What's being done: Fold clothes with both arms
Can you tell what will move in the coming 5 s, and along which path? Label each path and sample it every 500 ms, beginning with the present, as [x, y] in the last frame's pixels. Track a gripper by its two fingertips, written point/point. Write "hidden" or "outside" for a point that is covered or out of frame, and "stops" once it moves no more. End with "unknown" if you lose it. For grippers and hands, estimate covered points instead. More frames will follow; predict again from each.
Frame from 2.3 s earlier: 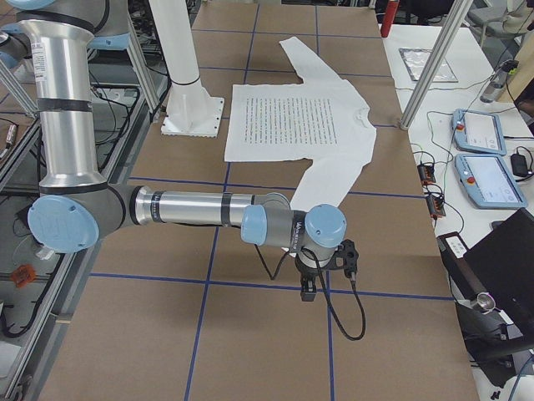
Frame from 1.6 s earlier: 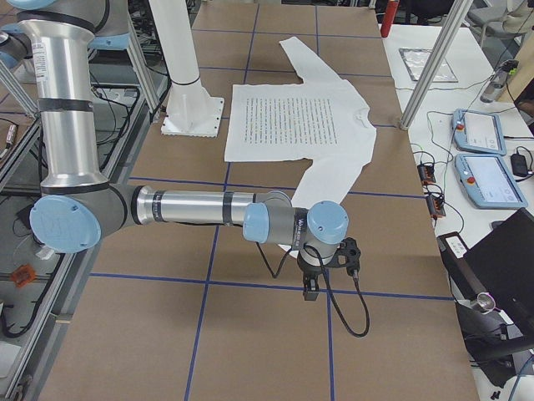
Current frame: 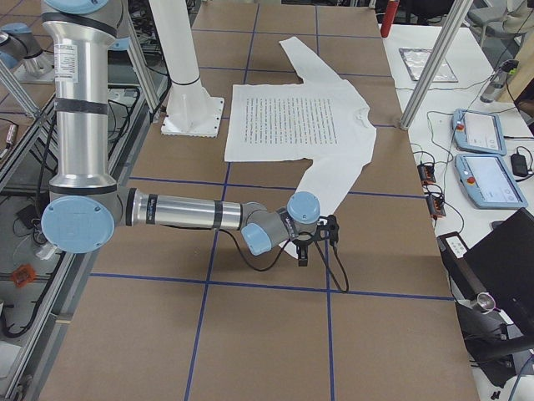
white long-sleeved printed shirt: [309, 134] [309, 134] [309, 134] [309, 134] [309, 134] [309, 134] [308, 132] [308, 129] [307, 127] [305, 122] [303, 117]
robot's right gripper: [302, 235]/[303, 261] [293, 232]/[295, 255] [290, 235]/[291, 257] [288, 239]/[289, 261] [289, 245]/[290, 257] [294, 243]/[294, 249] [299, 238]/[299, 239] [312, 209]/[312, 210] [334, 149]/[334, 150] [332, 98]/[332, 99] [325, 67]/[325, 68]

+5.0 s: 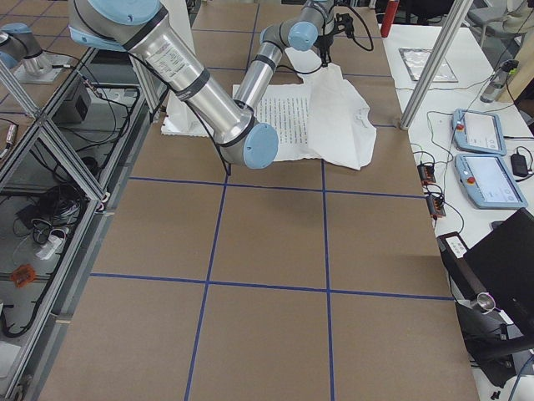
robot's left gripper: outside outside outside outside outside outside outside outside outside [311, 11]/[312, 17] [296, 26]/[298, 32]
robot's right gripper: [325, 69]/[325, 70] [324, 60]/[324, 61] [323, 69]/[323, 69] [328, 83]/[328, 83] [321, 88]/[321, 88] [315, 82]/[315, 83] [308, 79]/[308, 79] [305, 75]/[309, 83] [302, 72]/[308, 83] [305, 78]/[308, 89] [313, 103]/[314, 117]

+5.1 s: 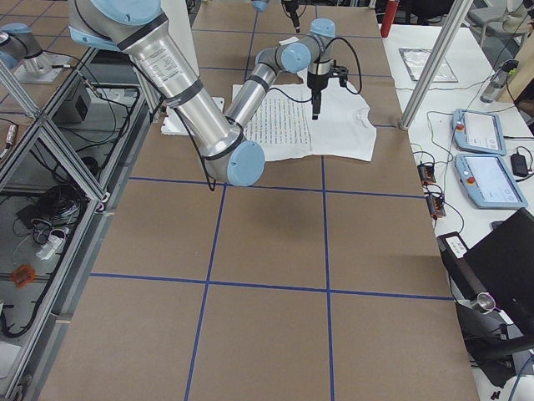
robot's left gripper: [295, 28]/[297, 34] [289, 34]/[291, 41] [285, 34]/[285, 42] [285, 34]/[285, 42] [287, 37]/[287, 45] [286, 37]/[286, 44] [286, 38]/[285, 45] [286, 38]/[286, 45] [286, 38]/[286, 44] [286, 39]/[286, 44] [288, 40]/[288, 40]
robot's right gripper: [314, 109]/[315, 123] [314, 128]/[315, 143] stops

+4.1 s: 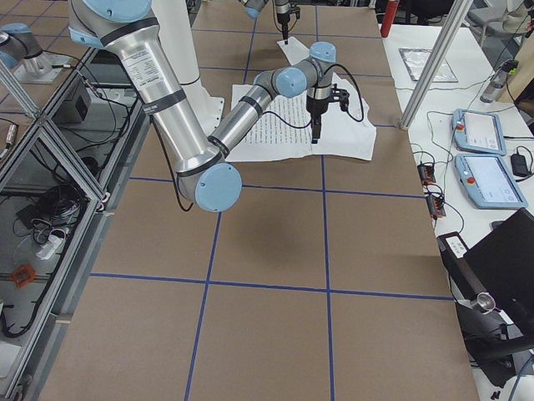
robot's left gripper: [286, 38]/[286, 44] [286, 39]/[286, 44] [289, 39]/[289, 39] [295, 34]/[295, 34] [315, 36]/[316, 36] [332, 45]/[333, 45] [337, 48]/[337, 48] [328, 61]/[328, 61] [322, 90]/[322, 90] [315, 107]/[315, 107] [308, 116]/[308, 116]
robot's right gripper: [313, 128]/[314, 143] [313, 127]/[314, 143] [313, 127]/[314, 142] [312, 130]/[313, 145] [304, 140]/[304, 156] [297, 149]/[297, 166] [296, 154]/[295, 170] [297, 155]/[296, 172] [298, 157]/[298, 173] stops

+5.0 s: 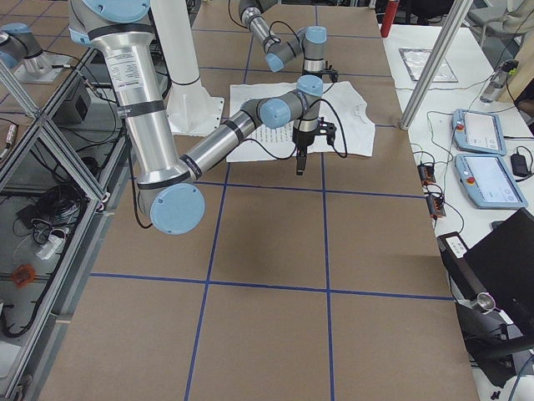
robot's left gripper: [309, 115]/[309, 116] [305, 119]/[305, 119] [304, 120]/[304, 124] [303, 113]/[304, 119] [297, 92]/[297, 98] [287, 69]/[285, 75] [283, 61]/[280, 67] stops
robot's right gripper: [300, 158]/[299, 174] [300, 159]/[300, 176] [301, 161]/[300, 177] [301, 157]/[301, 174] [284, 142]/[283, 159] [256, 139]/[254, 154] [235, 142]/[233, 156] [232, 145]/[229, 160] [231, 149]/[229, 163] [230, 153]/[228, 163] [230, 155]/[228, 162]

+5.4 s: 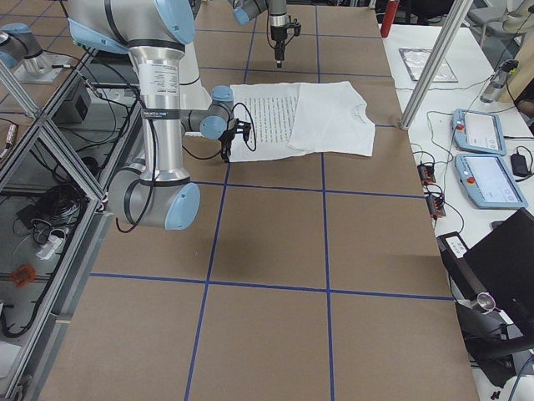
robot's left gripper: [282, 61]/[280, 68] [282, 61]/[280, 68] [282, 61]/[280, 68] [282, 61]/[279, 68] [262, 68]/[262, 76] [235, 75]/[236, 83] [230, 79]/[231, 88] [230, 81]/[231, 89] [231, 84]/[232, 92] stops
robot's right gripper: [229, 155]/[227, 162] [228, 156]/[227, 162] [227, 159]/[227, 159] [229, 158]/[229, 158] [233, 153]/[232, 154] [236, 152]/[236, 152] [237, 151]/[237, 151] stops

